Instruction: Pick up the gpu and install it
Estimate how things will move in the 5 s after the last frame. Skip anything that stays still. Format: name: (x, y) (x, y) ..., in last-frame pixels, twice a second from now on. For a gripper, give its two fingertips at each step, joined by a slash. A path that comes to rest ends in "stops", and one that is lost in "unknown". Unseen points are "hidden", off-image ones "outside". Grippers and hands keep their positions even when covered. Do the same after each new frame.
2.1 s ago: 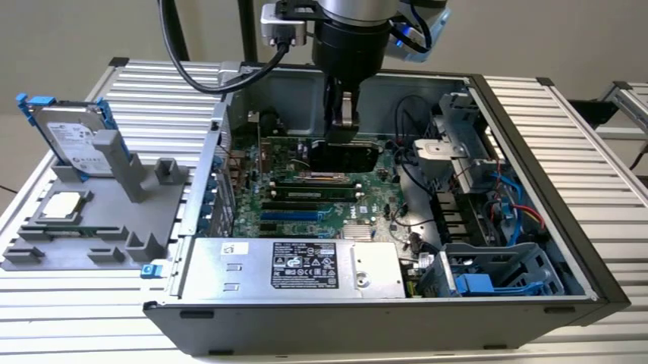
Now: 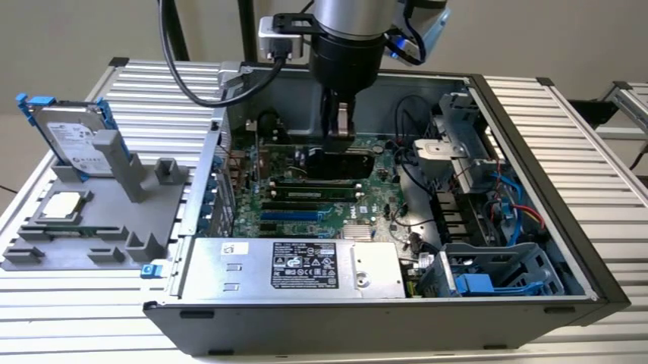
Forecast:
graphics card with black cooler: (317, 163) (316, 165) (315, 166) (313, 169) (312, 172) (310, 175) (308, 179) (306, 181) (305, 183) stops
gripper: (328, 157)/(328, 157) (328, 159)/(328, 159) (327, 161)/(327, 161) (325, 162)/(325, 162) (323, 165)/(323, 165) (321, 168)/(321, 168) (319, 170)/(319, 170) (318, 173)/(318, 173) (317, 175)/(317, 175) stops

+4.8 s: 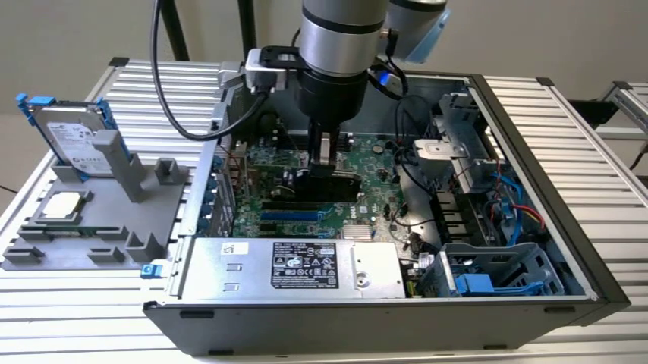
graphics card with black cooler: (303, 186) (301, 187) (300, 190) (298, 192) (296, 194) (295, 195) (293, 196) (290, 197) (289, 198) stops
gripper: (316, 178)/(316, 178) (315, 181)/(315, 181) (313, 184)/(313, 184) (311, 186)/(311, 186) (310, 189)/(310, 189) (309, 192)/(309, 192) (307, 193)/(307, 193) (306, 193)/(306, 193) (303, 194)/(303, 194) stops

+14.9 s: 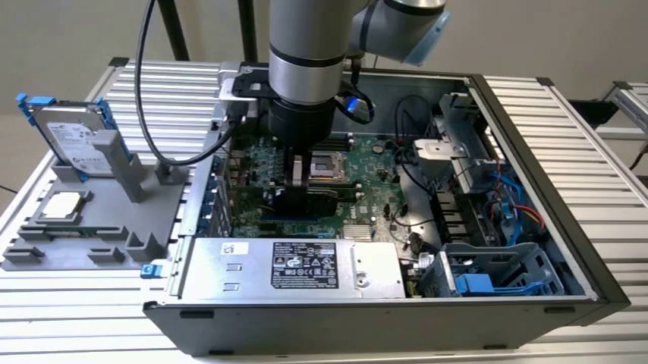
gripper: (294, 197)/(294, 197) (294, 198)/(294, 198) (294, 198)/(294, 198) (294, 199)/(294, 199) (294, 200)/(294, 200) (294, 200)/(294, 200) (293, 201)/(293, 201) (293, 203)/(293, 203) (293, 203)/(293, 203) (293, 203)/(293, 203) (295, 177)/(293, 222)

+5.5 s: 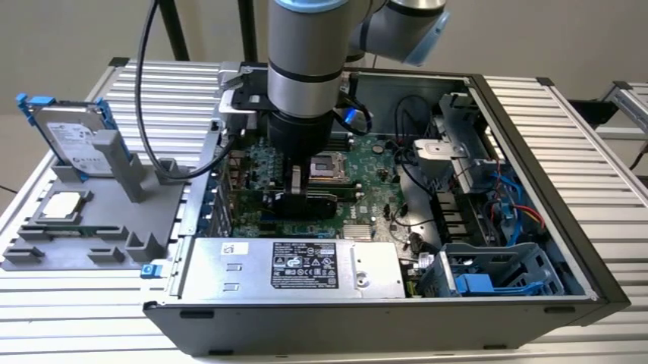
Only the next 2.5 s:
gripper: (295, 177)/(293, 222) (295, 172)/(293, 217) (295, 164)/(294, 210) (294, 192)/(294, 192) stops

